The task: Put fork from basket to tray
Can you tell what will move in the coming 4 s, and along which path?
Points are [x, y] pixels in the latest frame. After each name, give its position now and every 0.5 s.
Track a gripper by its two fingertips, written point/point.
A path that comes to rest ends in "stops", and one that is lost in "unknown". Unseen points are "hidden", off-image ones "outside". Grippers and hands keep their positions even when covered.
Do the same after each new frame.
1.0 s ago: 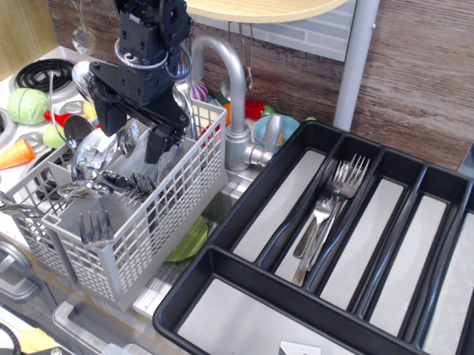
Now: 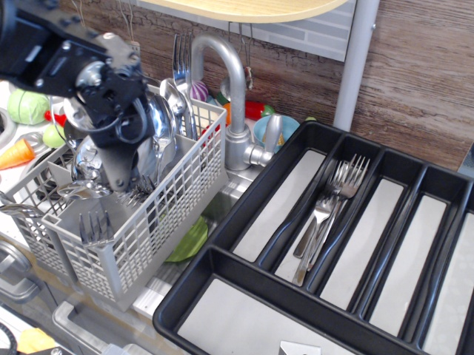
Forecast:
silver fork: [151, 209] [151, 209] [151, 209] [151, 209] [151, 210] [147, 177] [145, 132] [191, 111] [245, 128]
black robot gripper: [121, 191]/[134, 181] [122, 201]/[140, 191] [134, 212]/[150, 205] [135, 210]/[148, 203] [136, 207]/[144, 200] [136, 165]/[145, 165] [139, 98]/[152, 98] [203, 71]/[215, 71] [258, 81]/[270, 81]

